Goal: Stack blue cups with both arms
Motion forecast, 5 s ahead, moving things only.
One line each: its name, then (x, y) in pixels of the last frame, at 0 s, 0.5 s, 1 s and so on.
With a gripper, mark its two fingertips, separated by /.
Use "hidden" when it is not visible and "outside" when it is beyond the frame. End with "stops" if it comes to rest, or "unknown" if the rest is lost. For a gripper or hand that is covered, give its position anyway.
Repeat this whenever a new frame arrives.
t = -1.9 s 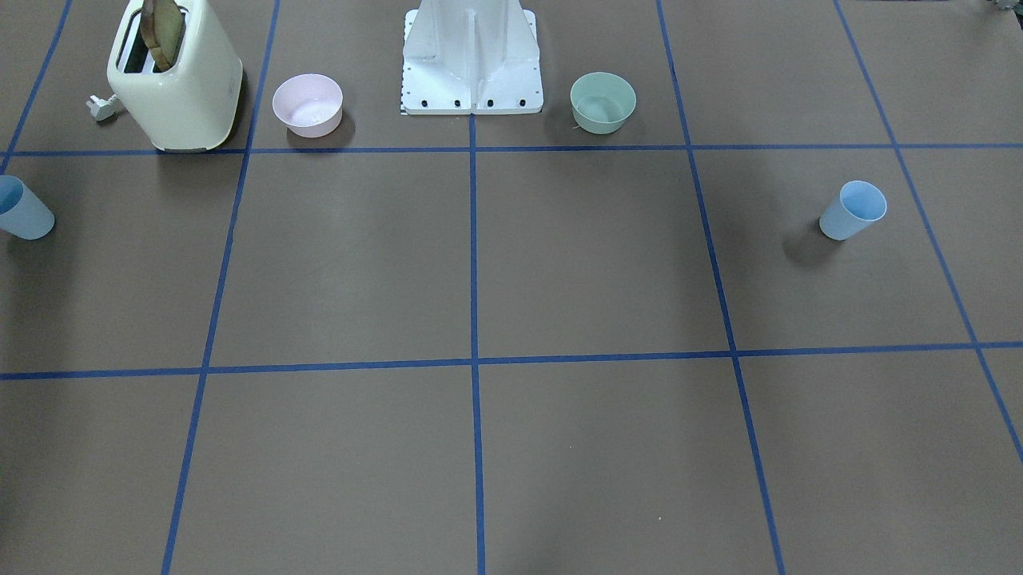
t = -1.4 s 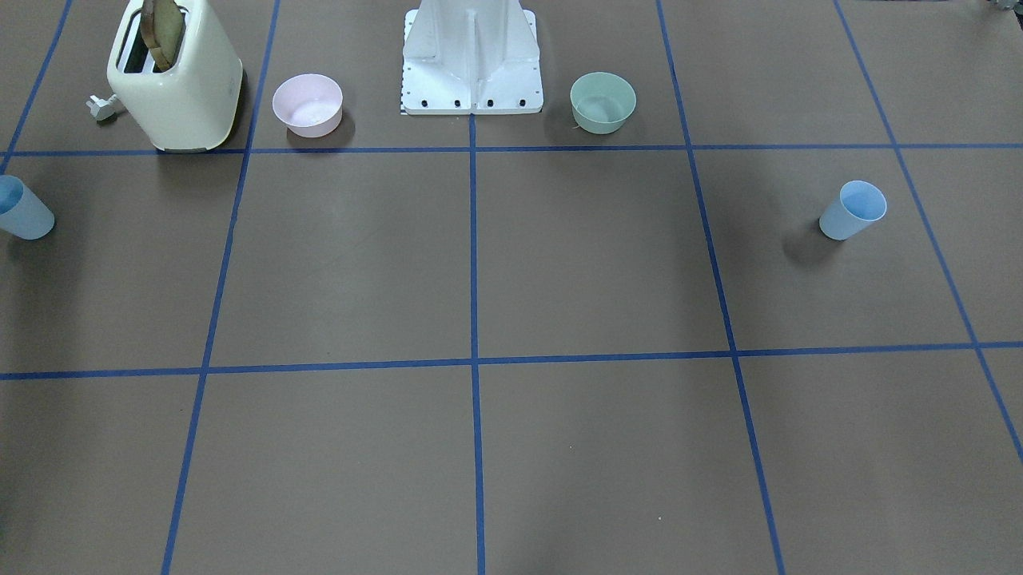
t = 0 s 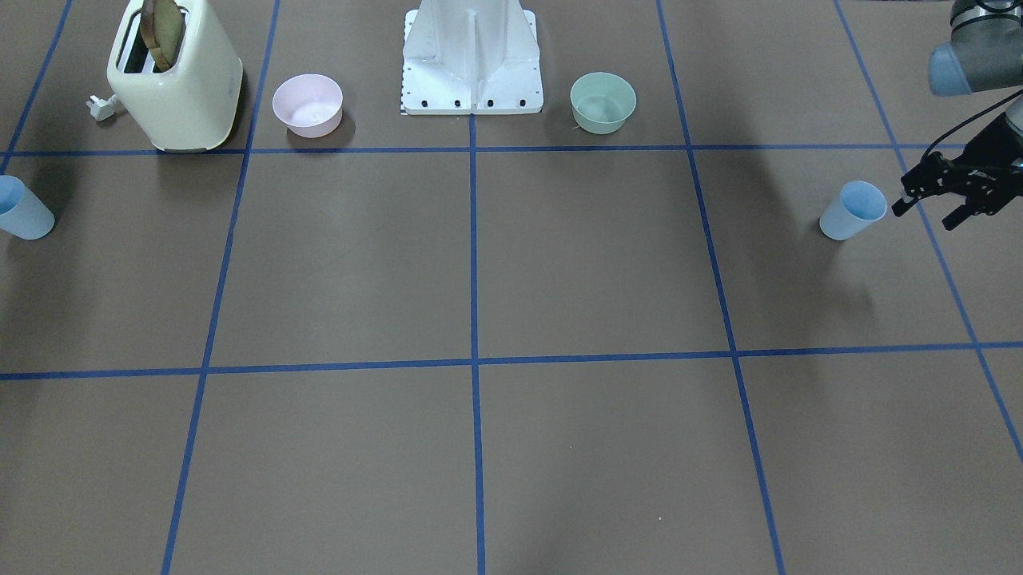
light blue cup: (854, 209) (854, 209) (854, 209) (854, 209) (854, 209) (846, 210) (818, 215) (790, 219) (759, 223) (716, 225) (674, 226)
robot's left gripper: (945, 227)/(897, 214) (915, 229)/(868, 216) (913, 222)/(866, 209) (913, 219)/(868, 207) (899, 221)/(867, 212) (875, 219)/(874, 218) (852, 218)/(851, 218) (813, 222)/(812, 221) (779, 233)/(778, 233) (738, 237)/(736, 237) (704, 232)/(702, 232)

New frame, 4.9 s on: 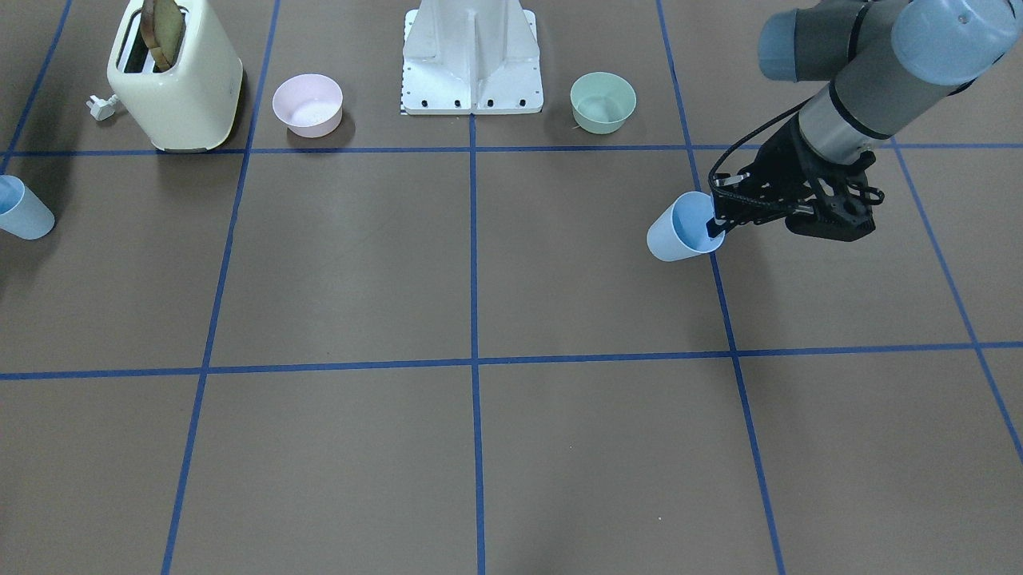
light blue cup: (686, 227) (646, 224) (618, 222) (588, 227) (557, 231) (528, 236) (504, 240) (481, 244) (477, 241) stops
light blue cup: (19, 208) (19, 208) (19, 208) (15, 220) (12, 231) (9, 246) (5, 268) (2, 289) (2, 290) (2, 291) (27, 286)
robot's left gripper: (710, 233)/(708, 233) (675, 227)/(673, 227) (642, 229)/(640, 229) (615, 223)/(614, 223) (588, 232)/(586, 232) (548, 240)/(547, 240) (517, 242)/(515, 242) (506, 245)/(505, 245) (502, 243)/(500, 243) (499, 242)/(496, 242) (507, 241)/(474, 238)

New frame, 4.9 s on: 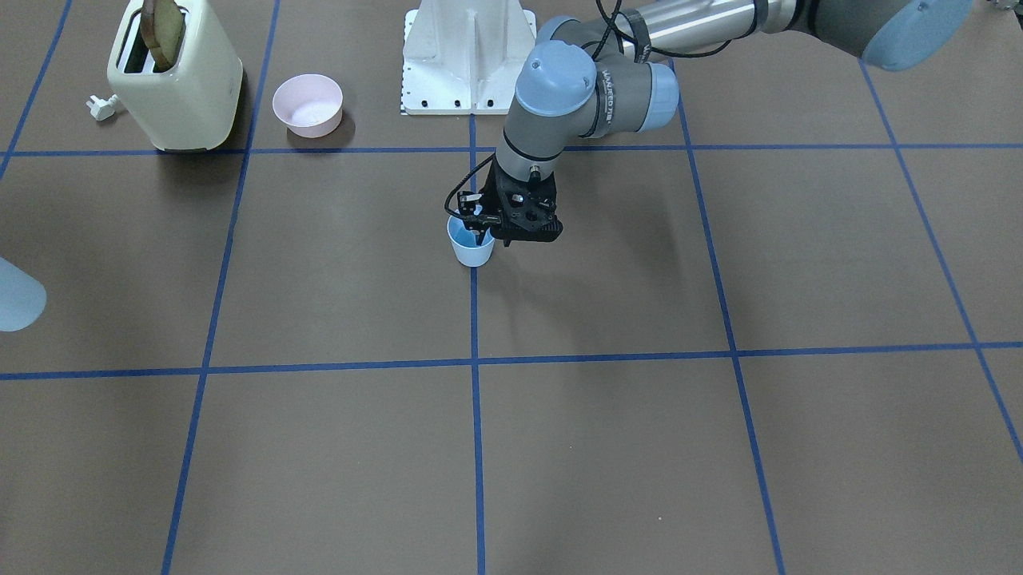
light blue cup: (2, 292) (87, 271) (173, 250) (277, 228) (370, 211) (414, 206) (443, 212) (470, 217) (467, 211) stops
robot's left gripper: (501, 242)/(483, 241) (528, 240)/(473, 234) (597, 263)/(540, 254) (699, 289)/(641, 275) (809, 293)/(752, 275) (869, 286)/(813, 265) (922, 279)/(867, 258) (966, 271)/(911, 247) (1007, 267)/(951, 240) stops
robot's right gripper: outside (8, 287)/(5, 288) (132, 259)/(129, 259) (258, 230)/(255, 230) (357, 211)/(355, 210) (401, 205)/(398, 205) (430, 219)/(428, 219) (448, 216)/(446, 216) (443, 212)/(441, 211) (444, 206)/(443, 206) (446, 204)/(445, 204)

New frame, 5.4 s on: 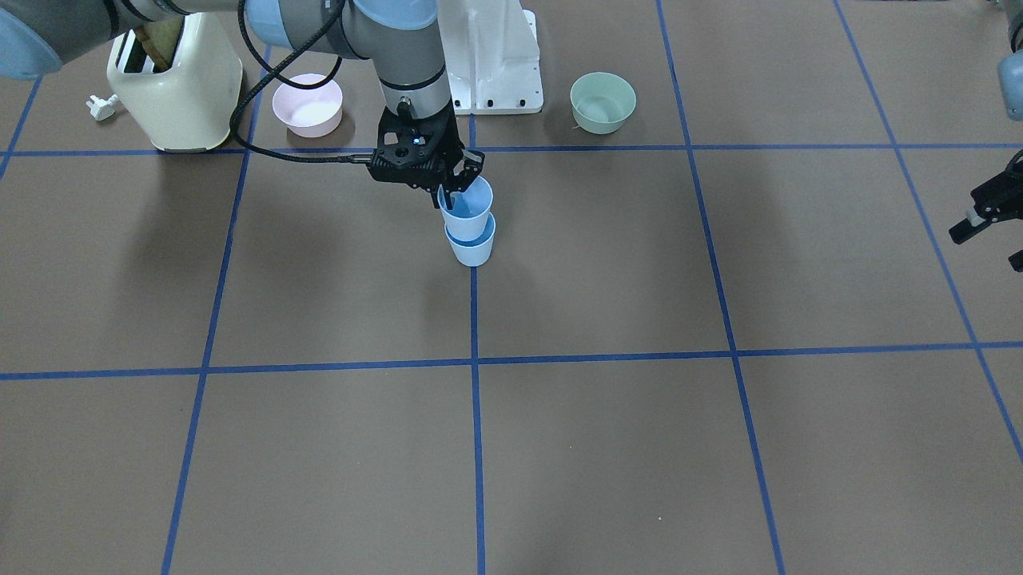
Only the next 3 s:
light blue cup: (467, 208) (469, 217) (471, 226) stops
robot's left gripper: (1010, 267)/(954, 241) (1010, 266)/(954, 240) (1012, 265)/(956, 239) outside/(1005, 250) outside outside outside
robot's right gripper: (446, 207)/(440, 206) (458, 209)/(413, 207) (379, 246)/(307, 247) (132, 293)/(47, 302) outside outside outside

